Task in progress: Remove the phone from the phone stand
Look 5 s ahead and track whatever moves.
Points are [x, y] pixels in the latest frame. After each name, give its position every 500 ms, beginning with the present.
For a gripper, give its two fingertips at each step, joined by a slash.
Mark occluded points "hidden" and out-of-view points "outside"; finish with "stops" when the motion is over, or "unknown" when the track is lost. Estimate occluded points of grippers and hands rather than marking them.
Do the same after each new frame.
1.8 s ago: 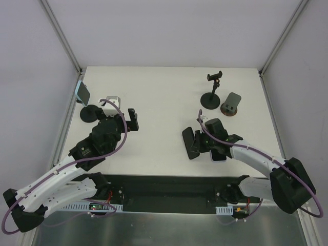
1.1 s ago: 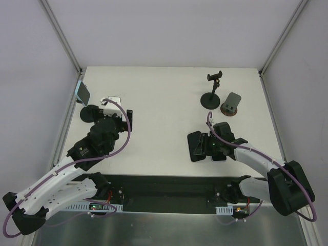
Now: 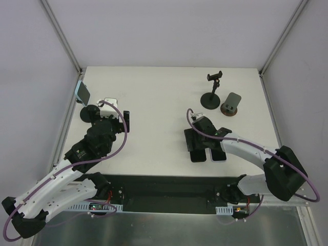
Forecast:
light blue phone: [83, 93] [83, 93] [83, 93] [83, 93] [83, 93] [83, 93] [83, 93] hidden hidden [87, 95] [117, 100]
black round-base phone stand: [87, 107] [87, 107] [87, 107] [87, 107] [87, 107] [87, 107] [87, 107] hidden [88, 107] [90, 108] [119, 113]
robot's left gripper: [103, 112]/[125, 114] [104, 112]/[126, 114] [104, 113]/[126, 115] [105, 113]/[126, 115] [105, 113]/[127, 116] [105, 114]/[127, 116] [100, 114]/[122, 114] [80, 108]/[100, 101] [73, 96]/[88, 91] [82, 90]/[85, 89] [109, 94]/[111, 94]
robot's right gripper: [189, 147]/[205, 143] [187, 147]/[202, 144] [192, 146]/[204, 144] [194, 147]/[207, 144] [193, 148]/[207, 144] [191, 148]/[208, 144] [193, 131]/[210, 126] [211, 130]/[230, 125] [213, 132]/[232, 126] [212, 132]/[231, 126] [211, 132]/[229, 127]

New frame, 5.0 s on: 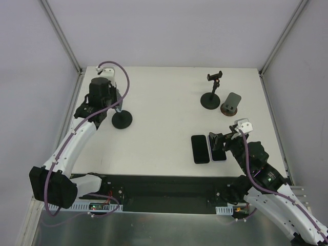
light blue phone: [118, 100] [151, 115] [157, 118] [157, 119] [157, 119] hidden [165, 117] [166, 119] stops
black round-base phone stand: [120, 113] [151, 128] [154, 131] [154, 131] [154, 131] [155, 131] [159, 131] [161, 133] stops
robot's left gripper: [113, 95]/[115, 95] [148, 110]/[150, 110] [151, 111]/[162, 115] [128, 96]/[147, 98] [103, 110]/[124, 111] [100, 110]/[121, 111] [107, 110]/[127, 114] [129, 113]/[144, 124] [149, 117]/[159, 129] [158, 120]/[163, 126] [162, 122]/[163, 123]
robot's right gripper: [211, 132]/[229, 127] [208, 134]/[226, 127] [204, 136]/[221, 128] [188, 132]/[203, 122] [155, 130]/[170, 117] [150, 120]/[168, 110] [162, 113]/[179, 105] [167, 113]/[169, 112] [165, 114]/[167, 113] [166, 114]/[167, 113] [165, 116]/[170, 114]

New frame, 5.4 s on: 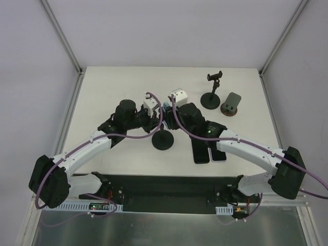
light blue phone: [167, 115] [167, 115] [169, 115] [170, 116] [170, 117] [171, 118] [175, 119] [183, 121] [190, 124] [204, 125] [219, 126]
black round-base phone stand: [163, 132] [163, 132] [163, 133] [163, 133] [164, 133] [165, 134] [166, 134] [158, 126] [151, 120] [160, 112] [179, 99]
robot's left gripper: [162, 122]/[163, 122] [162, 121]/[163, 122] [164, 123]/[164, 123] [164, 123]/[164, 123] [163, 121]/[164, 122] [161, 123]/[162, 123] [162, 122]/[163, 122] [154, 113]/[155, 114] [147, 110]/[148, 110] [154, 105]/[155, 105] [182, 86]/[183, 86]
robot's right gripper: [165, 117]/[171, 114] [165, 116]/[173, 113] [163, 110]/[172, 107] [165, 112]/[173, 110] [168, 112]/[170, 111] [169, 115]/[171, 115] [175, 118]/[177, 118] [189, 120]/[190, 120] [190, 124]/[192, 123] [206, 126]/[208, 126] [223, 127]/[225, 126]

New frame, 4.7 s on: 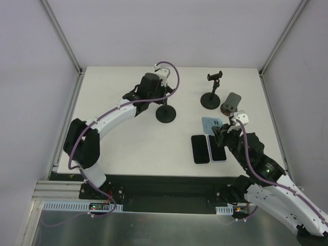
light blue phone: [212, 126] [223, 127] [220, 129] [205, 134] [187, 141] [183, 144] [180, 139] [173, 134] [169, 134] [175, 137] [177, 138]
black round-base phone stand: [166, 107] [189, 94] stops
robot's left gripper: [165, 96]/[166, 96] [191, 83]/[191, 83] [186, 82]/[197, 88] [179, 93]/[188, 110] [177, 125]/[176, 143] [178, 139]/[176, 149] [178, 144]/[178, 146] [165, 137]/[166, 138] [168, 140]/[169, 140] [172, 142]/[173, 142] [172, 143]/[173, 143]
robot's right gripper: [214, 127]/[215, 126] [225, 128]/[226, 127] [223, 129]/[224, 129] [206, 135]/[207, 134] [190, 141]/[191, 140] [186, 144]/[186, 143] [185, 143]/[188, 136] [193, 130]/[209, 117] [182, 131]/[198, 127] [174, 129]/[187, 131] [172, 129]/[182, 132]

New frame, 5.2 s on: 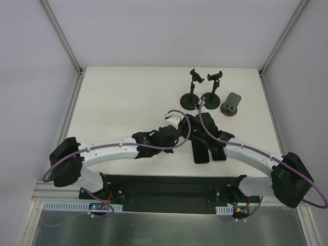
light blue phone: [177, 138] [176, 138] [174, 141] [175, 147] [176, 150] [177, 151] [177, 151] [178, 151] [179, 150] [180, 149] [182, 147]
robot's left gripper: [172, 143]/[173, 144] [169, 140]/[179, 144] [161, 134]/[177, 141] [125, 116]/[142, 115] [113, 117]/[132, 118] [109, 117]/[128, 118] stops
robot's right gripper: [172, 129]/[177, 131] [175, 130]/[176, 130] [178, 134]/[178, 134] [177, 140]/[177, 140] [180, 144]/[184, 145] [173, 147]/[188, 144] [168, 149]/[183, 143] [170, 150]/[185, 143] [171, 149]/[185, 144] [173, 149]/[186, 142] [175, 146]/[189, 140]

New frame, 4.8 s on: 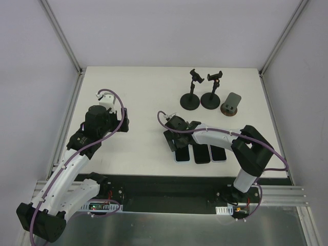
robot's left gripper: [109, 118]/[128, 120] [110, 118]/[129, 120] [110, 118]/[129, 120] [110, 118]/[129, 120] [110, 118]/[129, 120] [110, 118]/[129, 120] [110, 118]/[129, 120] [101, 117]/[122, 117] [76, 121]/[97, 115] [70, 121]/[92, 115] [72, 120]/[93, 114]
robot's right gripper: [175, 147]/[188, 141] [176, 146]/[190, 140] [178, 149]/[191, 142] [177, 146]/[193, 139] [175, 137]/[190, 130] [175, 137]/[189, 128] [178, 135]/[192, 128] [203, 113]/[221, 112] [254, 121]/[276, 128] [253, 128]/[275, 135] [251, 128]/[273, 134]

